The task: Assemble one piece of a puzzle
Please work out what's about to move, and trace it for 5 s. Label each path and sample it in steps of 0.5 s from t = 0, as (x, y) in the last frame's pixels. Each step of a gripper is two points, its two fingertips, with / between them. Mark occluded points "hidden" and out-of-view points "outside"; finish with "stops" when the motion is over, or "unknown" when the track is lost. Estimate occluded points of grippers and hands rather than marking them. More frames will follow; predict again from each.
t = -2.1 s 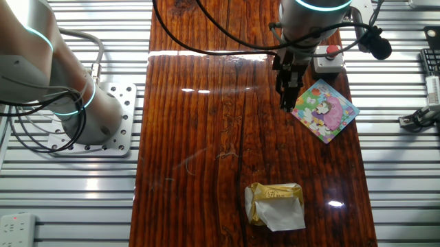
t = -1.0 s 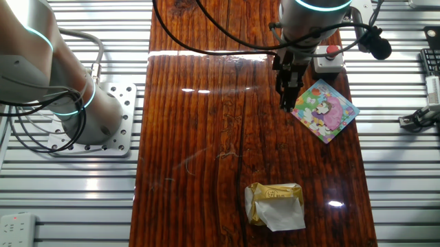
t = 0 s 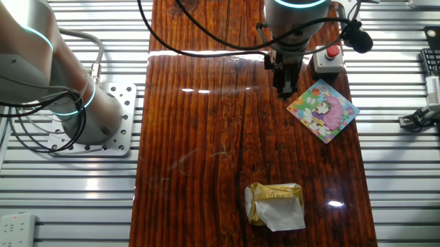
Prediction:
gripper: (282, 83)/(283, 100) (282, 91)/(282, 92) (282, 91)/(282, 91) (282, 91)/(282, 91) (282, 90)/(282, 90) (308, 94)/(308, 94) (324, 102)/(324, 102) (328, 101)/(328, 101) (333, 102)/(333, 102) (335, 100)/(335, 100) (332, 104)/(332, 104)

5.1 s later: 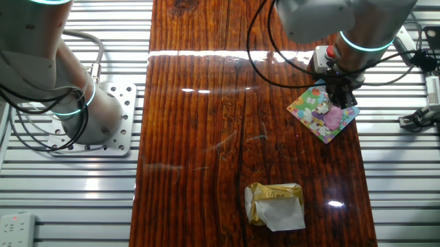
gripper: (332, 104)/(332, 104) (331, 105)/(331, 105) (328, 106)/(328, 106) (322, 107)/(322, 107) (323, 105)/(323, 105) (323, 105)/(323, 105) (324, 108)/(324, 108) stops

